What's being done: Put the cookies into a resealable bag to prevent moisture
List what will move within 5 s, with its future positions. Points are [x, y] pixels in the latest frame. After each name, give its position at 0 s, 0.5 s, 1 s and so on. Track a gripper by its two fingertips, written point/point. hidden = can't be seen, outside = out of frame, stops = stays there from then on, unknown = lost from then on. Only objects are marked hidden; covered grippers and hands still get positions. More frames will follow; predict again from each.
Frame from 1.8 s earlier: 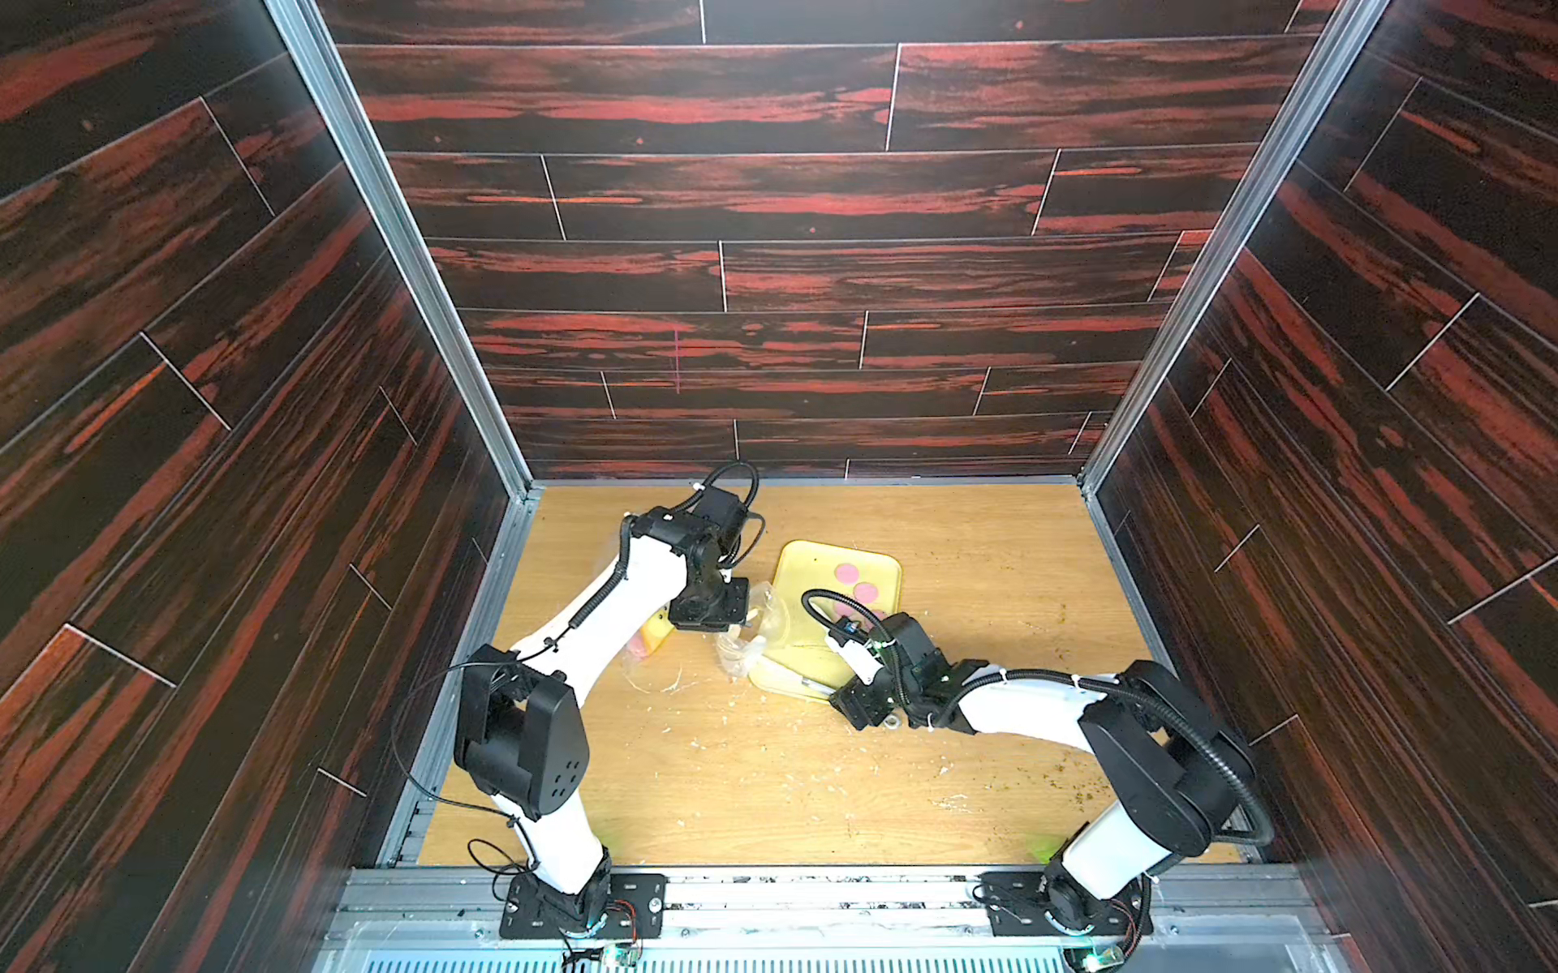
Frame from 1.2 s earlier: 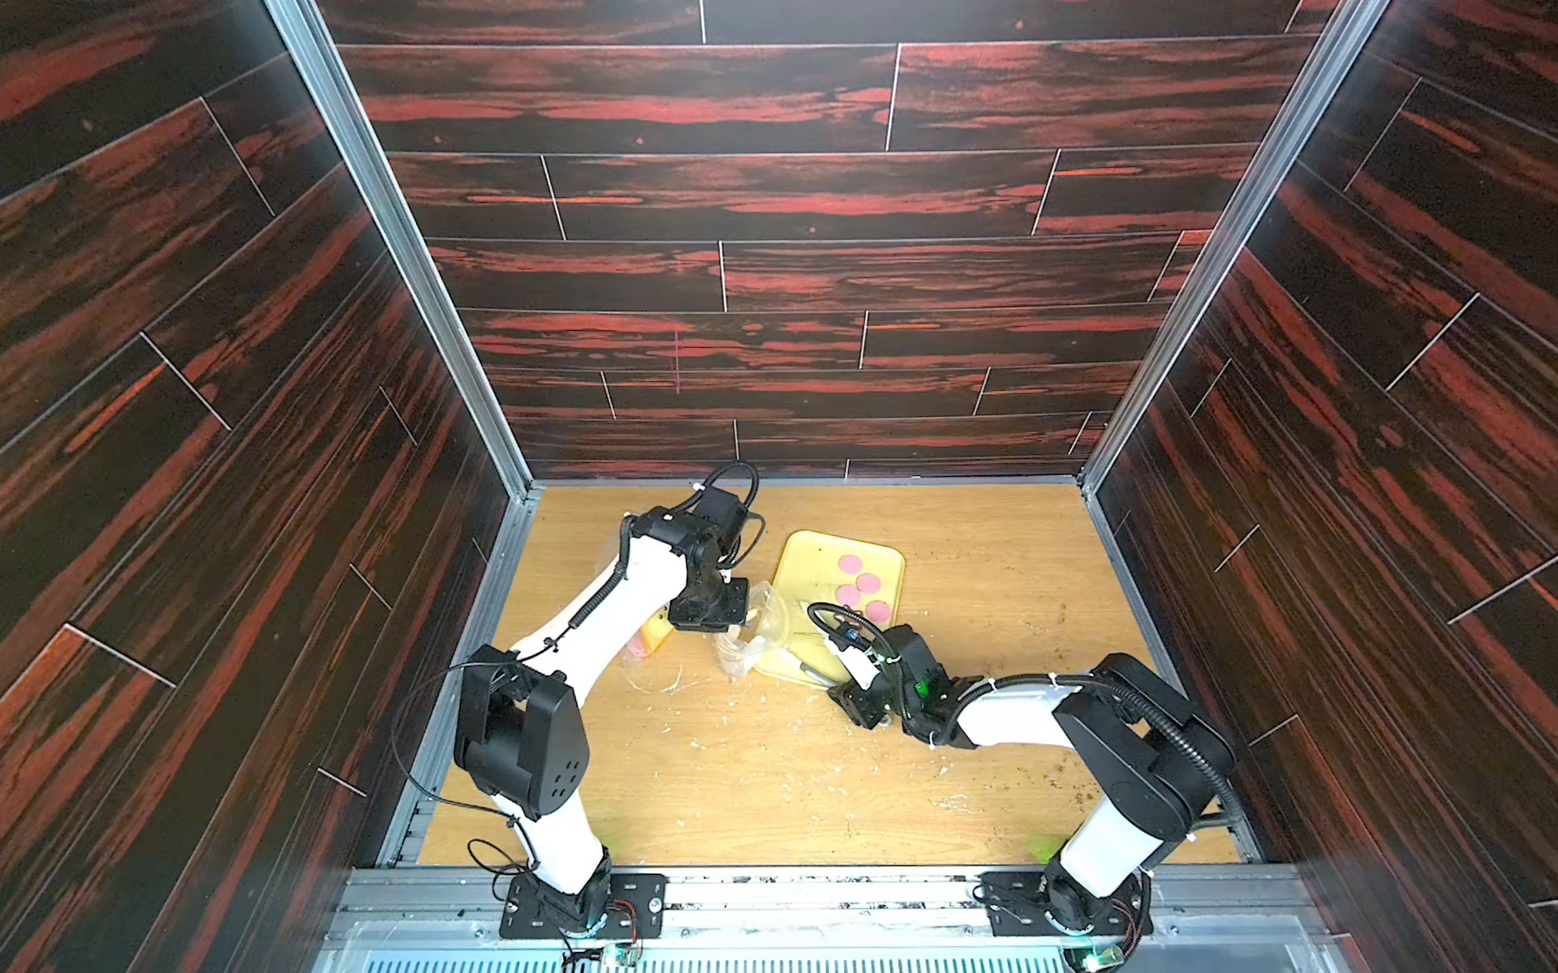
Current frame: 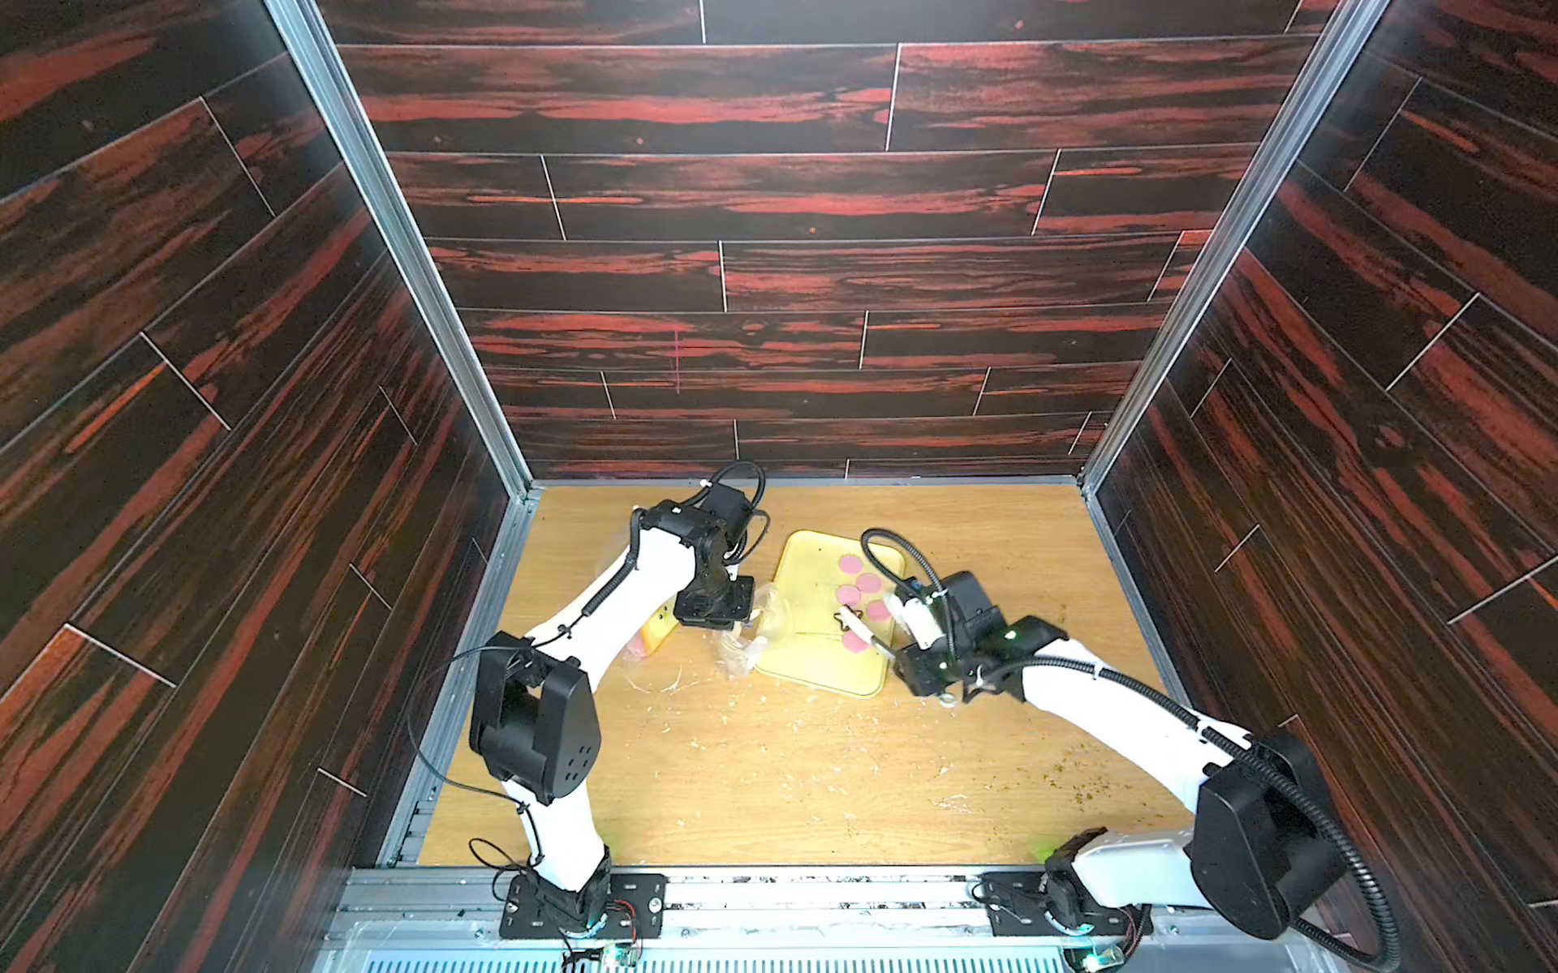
white-tipped metal tongs: [896, 654] [891, 654] [884, 649] [884, 640] [884, 630] [836, 646] [857, 635] [905, 627] [887, 622] [873, 619] [863, 616]
brown star cookie: [847, 618] [847, 618] [850, 615] [845, 603] [840, 591] [778, 616] [757, 623] [751, 629] [739, 639] stops
round pink cookie: [876, 611] [874, 606] hidden hidden [874, 606] hidden [874, 606] [869, 603] [854, 597] [839, 596] [831, 596]
robot's right gripper: [899, 664]/[926, 651] [892, 666]/[915, 655] [885, 660]/[907, 649] [891, 657]/[909, 648] [888, 643]/[906, 634] [848, 666]/[862, 655] [863, 653]/[884, 640] [908, 654]/[932, 644] [886, 634]/[908, 622] [868, 635]/[887, 620] [863, 627]/[882, 611]

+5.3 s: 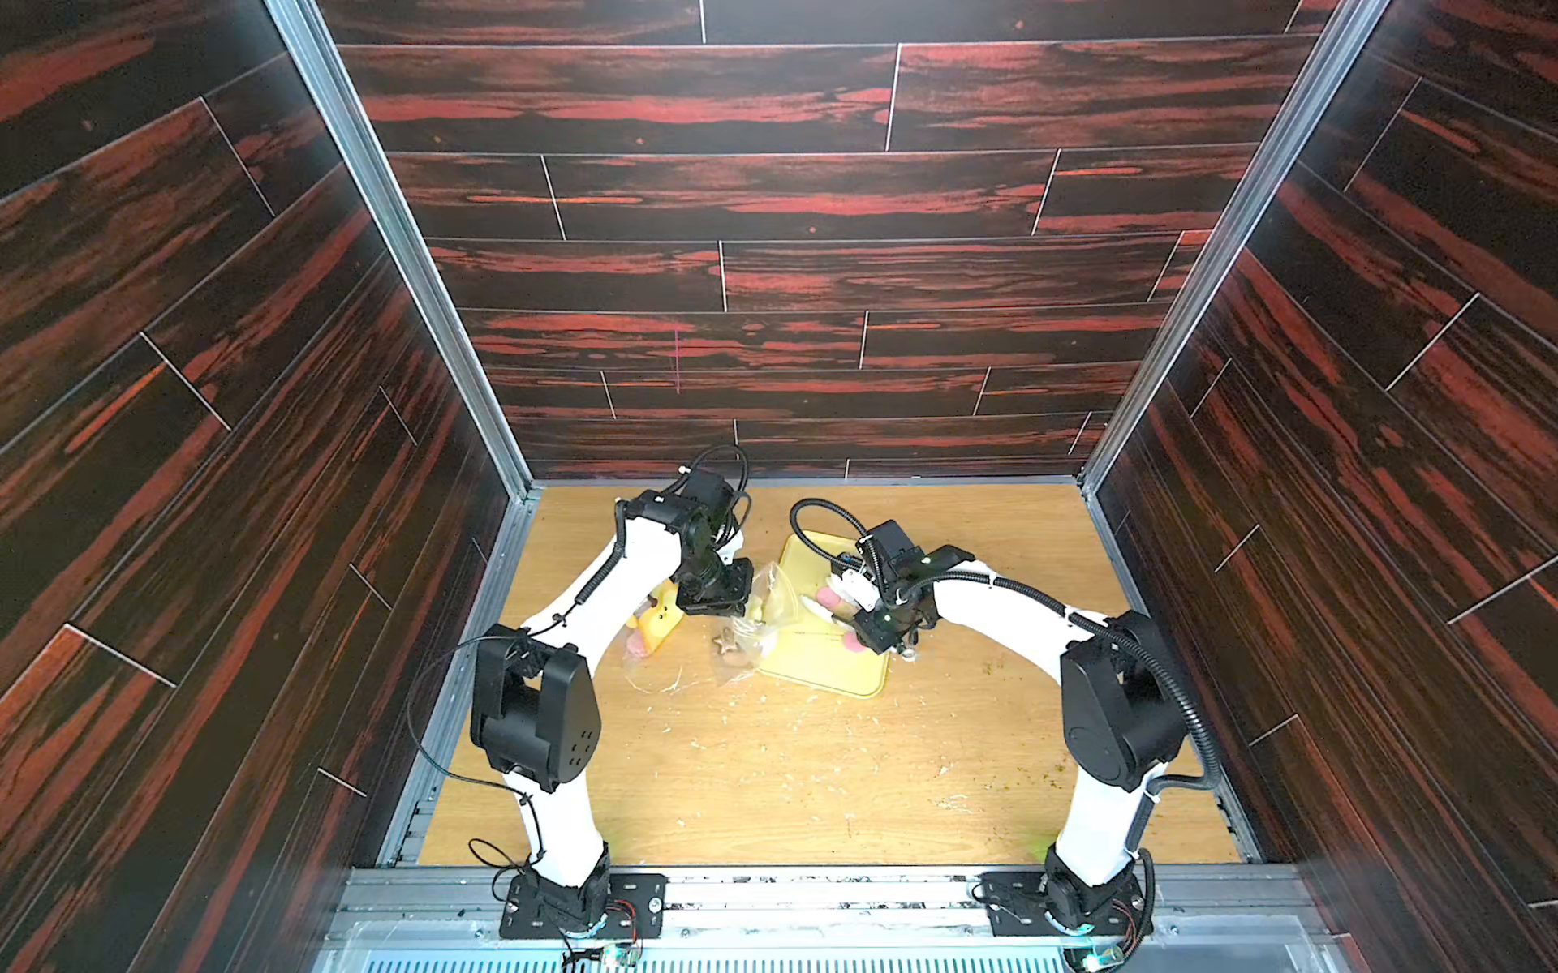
white-tipped metal tongs: [862, 620] [862, 622] [859, 624] [858, 625] [862, 621] [853, 605] [848, 616] [873, 625] [893, 625] stops
round pink cookie: [828, 598] [821, 605] [819, 604] [819, 603] [820, 594] [789, 577] [740, 629] [729, 641] stops
robot's right gripper: [862, 634]/[881, 618] [862, 638]/[881, 621] [865, 648]/[883, 631] [861, 643]/[876, 629] [874, 631]/[890, 618] [856, 626]/[870, 612] [842, 636]/[860, 618] [912, 664]/[935, 652] [894, 639]/[917, 629] stops

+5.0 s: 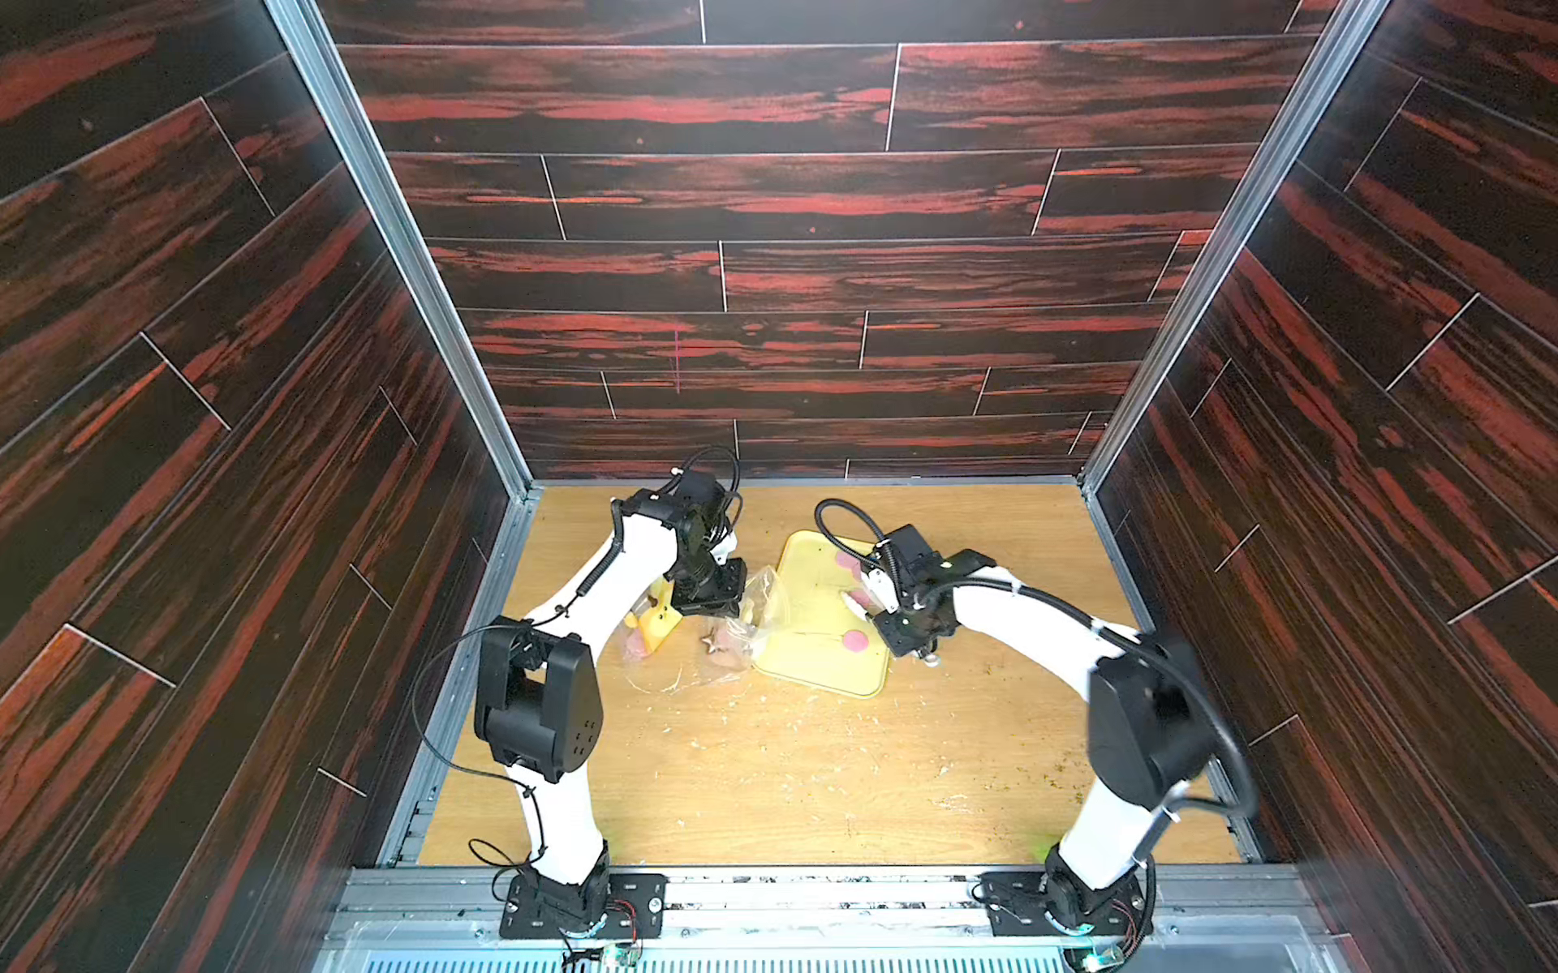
white-tipped metal tongs: [886, 623] [846, 621] [846, 614] [906, 598] [901, 596] [896, 598] [896, 600] [881, 596] [839, 615] [868, 607] [891, 584]
round pink cookie: [857, 594] [799, 592] [754, 605] [728, 640] stops
round pink cookie: [864, 577] hidden hidden [864, 577] [864, 577] [864, 572] [862, 575] [833, 562] [756, 616] [727, 639] [729, 641]
robot's right gripper: [891, 633]/[909, 623] [847, 624]/[863, 612] [827, 643]/[846, 625] [909, 614]/[935, 604] [904, 605]/[927, 595] [901, 610]/[921, 599] [901, 612]/[918, 602] [886, 610]/[901, 600] [837, 649]/[853, 634] [858, 624]/[878, 610] [892, 595]/[913, 583]

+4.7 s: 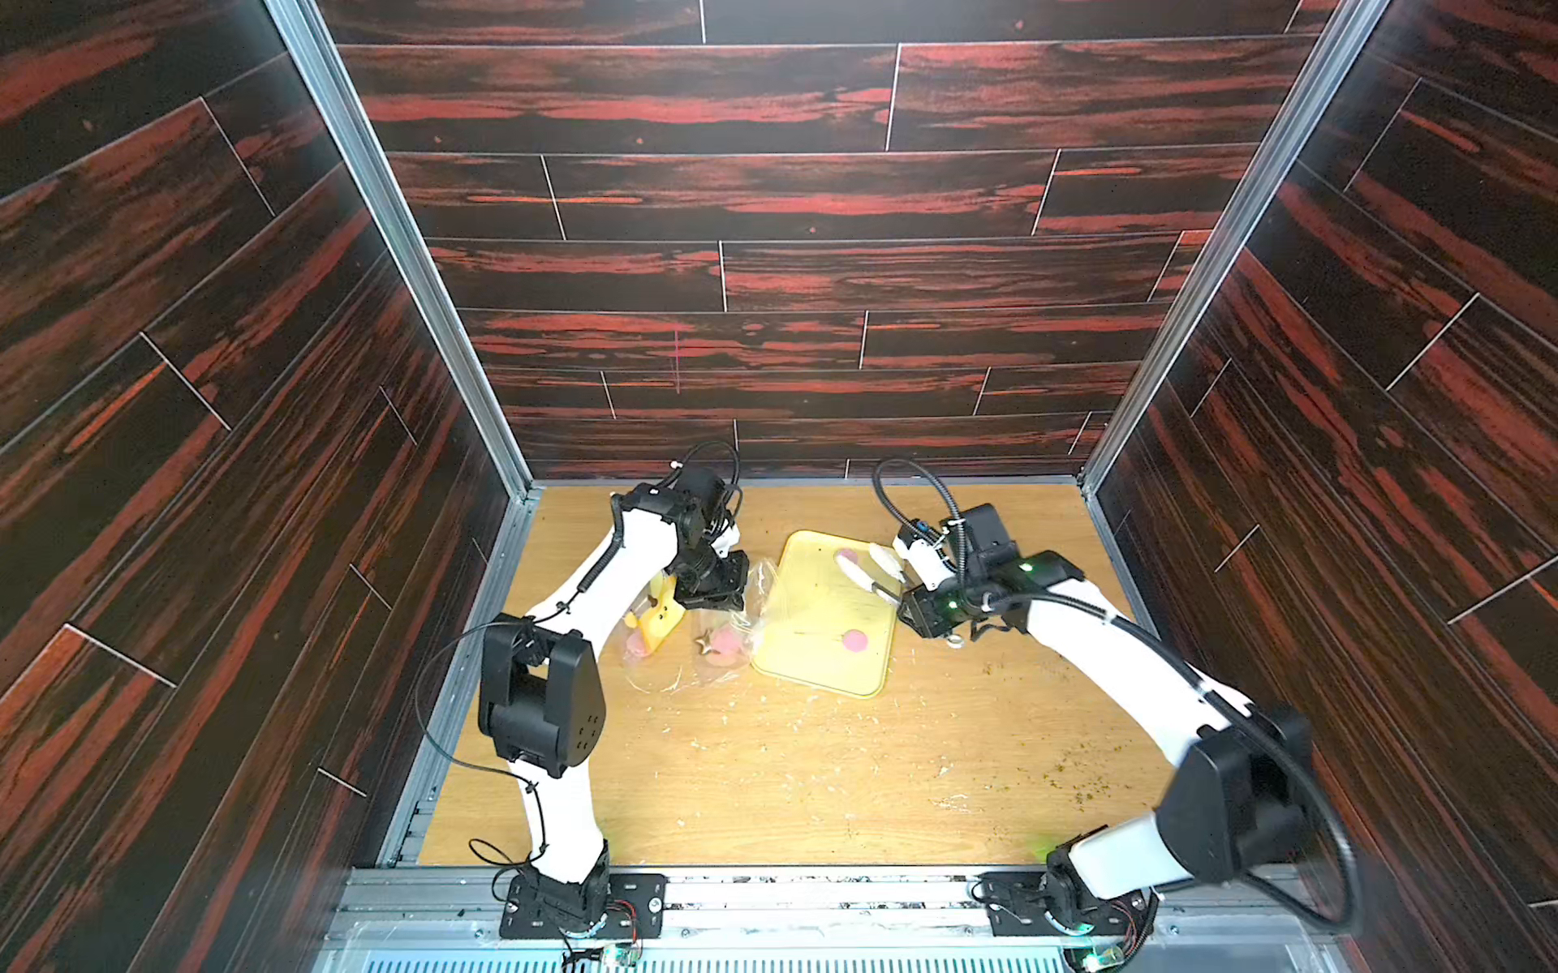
white-tipped metal tongs: [898, 596] [886, 577] [883, 580] [881, 584] [879, 586] [830, 613] [852, 603] [915, 684] [901, 671] [896, 669] [886, 623]
round pink cookie: [847, 559] [847, 559] [847, 556] [844, 557] [830, 555] [767, 581] [733, 647] stops
round pink cookie: [854, 640] [854, 640] [854, 640] [854, 640] [854, 640] hidden [854, 640] [854, 640] [854, 640] [857, 637] [833, 586]
robot's right gripper: [902, 609]/[925, 598] [886, 585]/[908, 574] [883, 587]/[902, 576] [884, 590]/[900, 579] [885, 599]/[901, 588] [840, 628]/[855, 613] [861, 622]/[880, 606] [920, 697]/[941, 680] [905, 683]/[926, 667] [905, 680]/[921, 666] [894, 638]/[911, 624]

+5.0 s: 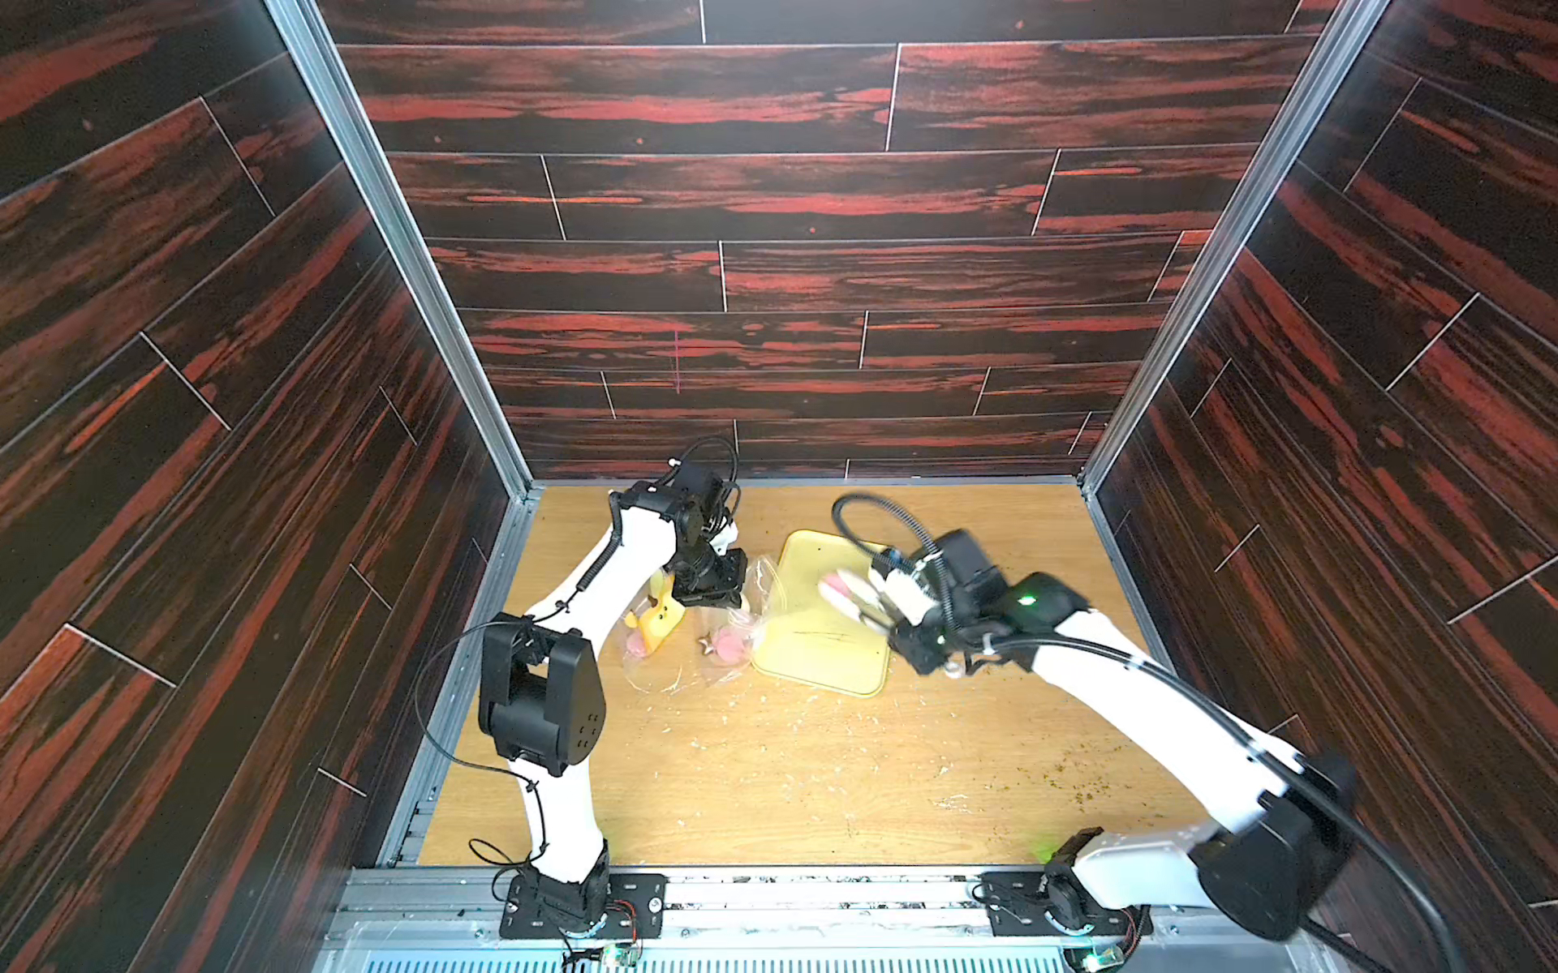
clear resealable bag: [735, 620] [735, 620] [737, 621] [740, 622] [727, 647] [735, 671] [745, 693] [740, 696] [733, 698] [738, 700] [763, 695]
white-tipped metal tongs: [886, 623] [825, 618] [840, 628] stops
round pink cookie: [725, 649] [725, 649] [729, 656] [732, 663] [710, 689] [715, 713] [723, 737] [719, 740] [714, 742] [720, 737] [758, 728]
round pink cookie: [728, 642] [728, 642] [730, 650] [732, 658] [712, 684] [718, 708] [725, 732] [721, 735] [716, 737] [723, 733] [763, 725]
round pink cookie: [730, 642] [730, 642] [733, 651] [735, 660] [715, 684] [720, 709] [728, 735] [723, 738] [718, 739] [725, 734] [767, 723]
round pink cookie: [733, 647] [733, 647] [734, 651] [735, 656] [719, 677] [725, 701] [733, 725] [728, 728] [723, 730] [732, 725] [770, 718]
round pink cookie: [833, 586] [767, 589] [752, 616] [738, 644] [728, 667] [735, 688] [743, 708] [739, 709] [735, 710] [742, 711] [770, 716]
robot's left gripper: [738, 605]/[738, 605] [738, 604]/[738, 604] [735, 600]/[735, 600] [721, 595]/[721, 595] [709, 621]/[709, 621] [729, 661]/[729, 661] [740, 673]/[740, 673] [735, 677]/[735, 677] [730, 678]/[730, 678] [730, 675]/[733, 676] [751, 644]/[773, 659]
robot's right gripper: [894, 638]/[911, 624] [836, 636]/[853, 620] [869, 618]/[891, 602] [872, 648]/[898, 629] [847, 645]/[877, 619] [818, 664]/[842, 628] [772, 676]/[794, 632] [763, 676]/[780, 635] [764, 668]/[770, 651] [774, 665]/[775, 664] [797, 674]/[798, 673]

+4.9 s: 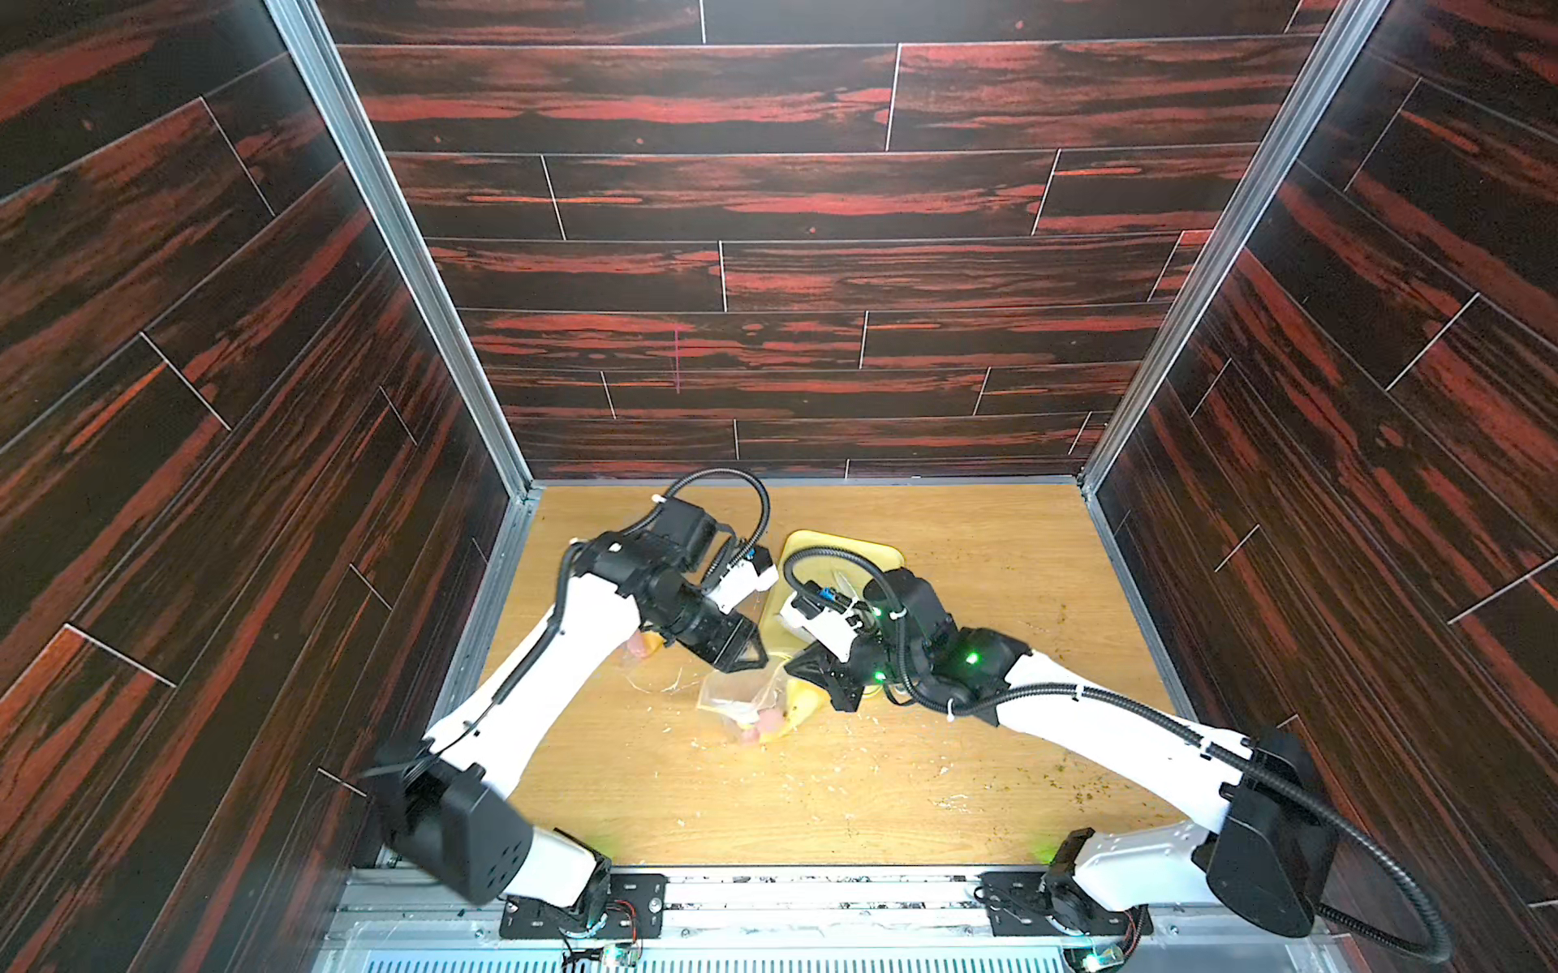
clear resealable bag: [757, 696] [785, 695] [812, 693] [818, 693] [818, 693] [817, 695] [816, 694] [818, 696] [820, 696] [820, 693] [811, 684]
round pink cookie: [755, 727] [770, 730] [786, 732] [791, 730] [791, 730] [792, 732] [795, 732] [796, 732] [796, 732] [796, 730] [777, 718]
round pink cookie: [760, 725] [775, 727] [791, 729] [796, 728] [796, 727] [797, 730] [800, 730] [801, 730] [801, 730] [801, 727] [781, 718]
round pink cookie: [764, 722] [780, 726] [795, 729] [800, 728] [801, 727] [802, 730] [805, 730] [806, 730] [806, 730] [806, 727] [789, 718]
round pink cookie: [767, 718] [782, 721] [798, 724] [801, 723] [801, 722] [802, 725] [805, 725] [806, 725] [806, 725] [806, 722] [791, 713]
round pink cookie: [767, 715] [781, 717] [796, 720] [798, 720] [798, 720] [800, 722] [803, 722] [803, 722] [803, 722] [803, 720] [791, 710]
robot's left gripper: [746, 651]/[765, 663] [743, 655]/[772, 685] [737, 670]/[767, 701] [763, 654]/[778, 668] [765, 652]/[776, 663] [764, 664]/[775, 676] [767, 662]/[767, 662] [743, 663]/[764, 683] [755, 662]/[775, 684] [774, 663]/[779, 669] [768, 658]/[768, 658]
robot's right gripper: [789, 665]/[789, 664] [835, 676]/[835, 675] [859, 671]/[859, 671] stops

